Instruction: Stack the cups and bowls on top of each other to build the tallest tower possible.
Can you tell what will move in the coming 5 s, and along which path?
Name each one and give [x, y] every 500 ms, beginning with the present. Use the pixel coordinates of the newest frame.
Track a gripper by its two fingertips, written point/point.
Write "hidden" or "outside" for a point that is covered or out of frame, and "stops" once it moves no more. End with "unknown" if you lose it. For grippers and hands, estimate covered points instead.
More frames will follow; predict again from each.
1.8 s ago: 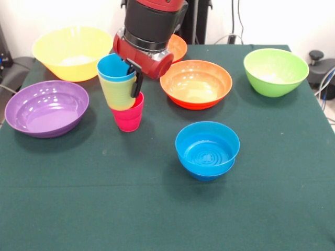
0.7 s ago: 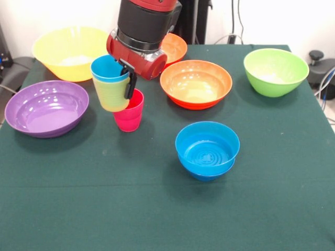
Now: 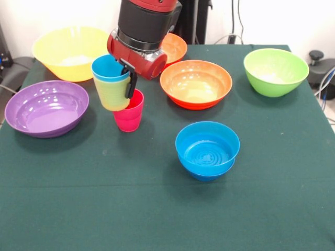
blue cup: [113, 80] [115, 78] [117, 78] [120, 82] [124, 85] [127, 89] [126, 92] [125, 93] stops
light green cup: [113, 86] [116, 83] [118, 83] [121, 87] [125, 90] [127, 93] [126, 97] [125, 98] stops
gripper: [125, 95]/[125, 95] [127, 93]/[127, 93] [129, 92]/[129, 92] [131, 97]/[131, 97] [137, 100]/[137, 100] [142, 104]/[142, 104] [138, 107]/[138, 107] [137, 108]/[137, 108] [139, 109]/[136, 107] [145, 113]/[130, 103] [145, 113]/[130, 103]

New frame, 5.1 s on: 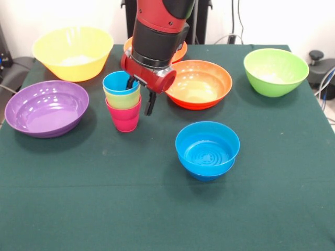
blue cup: [122, 94] [122, 94] [121, 95] [119, 95] [117, 96] [115, 97] [114, 100] [114, 101] [114, 100] [116, 99] [117, 97]
light green cup: [122, 98] [122, 98] [121, 99] [120, 99] [117, 100] [115, 101] [114, 105] [114, 106] [114, 105] [116, 104] [117, 102]
pink cup: [124, 110] [123, 110] [122, 111] [121, 111] [118, 112] [116, 113] [115, 117] [114, 118] [115, 117] [117, 116] [119, 115]
gripper: [145, 113]/[130, 103] [143, 115]/[129, 105] [141, 119]/[127, 109] [137, 122]/[123, 112] [135, 123]/[121, 113] [134, 124]/[120, 114] [126, 119]/[125, 118] [126, 119]/[124, 118] [126, 117]/[126, 117] [127, 116]/[127, 115] [129, 115]/[128, 115]

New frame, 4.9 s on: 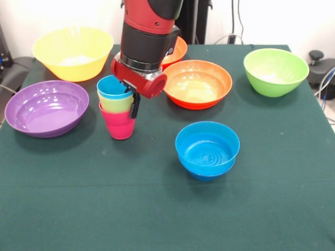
blue cup: [116, 98] [119, 93] [126, 87] [133, 81] [135, 76] [144, 73] [153, 79] [158, 94] [167, 107] [172, 110] [176, 109]
light green cup: [117, 103] [120, 98] [126, 92] [133, 86] [136, 81] [145, 79] [154, 85] [159, 101] [167, 114] [172, 117] [176, 115]
pink cup: [118, 116] [121, 111] [128, 105] [136, 98] [138, 94] [147, 93] [156, 100] [160, 116] [167, 128] [171, 131] [175, 130]
gripper: [129, 115]/[128, 115] [129, 112]/[129, 112] [139, 103]/[139, 103] [148, 97]/[147, 97] [150, 94]/[149, 93] [160, 89]/[160, 89] [175, 98]/[174, 97] [175, 115]/[174, 115] [187, 128]/[186, 128] [190, 133]/[189, 132] [194, 131]/[193, 131]

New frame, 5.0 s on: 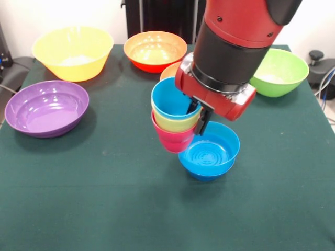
blue cup: [176, 109] [198, 105] [214, 105] [205, 113] [198, 114] [201, 115] [206, 118] [207, 118] [206, 118] [205, 118] [204, 120]
light green cup: [176, 115] [197, 112] [213, 112] [204, 120] [198, 121] [200, 121] [206, 124] [207, 125] [206, 124] [205, 124] [204, 126]
pink cup: [175, 130] [196, 127] [210, 129] [202, 136] [196, 136] [199, 136] [204, 138] [205, 139] [204, 138] stops
gripper: [194, 131]/[193, 131] [216, 128]/[215, 128] [232, 128]/[231, 128] [222, 137]/[221, 137] [213, 137]/[212, 136] [217, 138]/[217, 137] [225, 140]/[224, 139] [223, 141]/[222, 140] [222, 139]/[221, 139] [221, 139]/[220, 138] [219, 142]/[218, 141]

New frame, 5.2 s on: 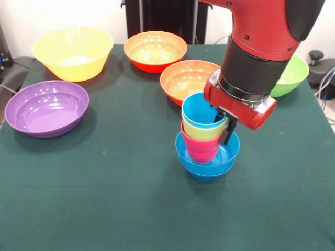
blue cup: [204, 120] [206, 120] [210, 121] [213, 122] [214, 123] [213, 124] [213, 124] [211, 123] [209, 125] [209, 128] [211, 129]
light green cup: [204, 127] [206, 127] [209, 127] [213, 128] [214, 130] [213, 130] [212, 130] [211, 129] [209, 131] [209, 134] [211, 135]
pink cup: [203, 140] [204, 140] [208, 141] [211, 141] [212, 143] [211, 144] [210, 143] [209, 143] [207, 144] [207, 147] [209, 148]
gripper: [219, 142]/[218, 141] [221, 142]/[220, 142] [225, 142]/[224, 142] [230, 142]/[229, 142] [230, 146]/[229, 145] [229, 145]/[228, 145] [228, 145]/[227, 144] [226, 144]/[225, 143] [224, 145]/[223, 145] [224, 150]/[223, 150] [225, 150]/[224, 150]

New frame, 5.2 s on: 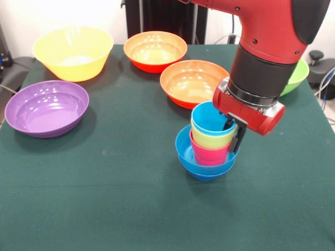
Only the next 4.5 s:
light green cup: [213, 135] [216, 134] [216, 133] [215, 132] [214, 132] [214, 131] [214, 131] [214, 131] [212, 130] [211, 128]
gripper: [229, 150]/[228, 149] [235, 149]/[235, 148] [232, 147]/[231, 147] [230, 147]/[229, 146] [230, 146]/[229, 146] [229, 146]/[229, 145] [229, 146]/[228, 145] [229, 145]/[228, 145] [228, 144]/[227, 143] [227, 143]/[226, 142]

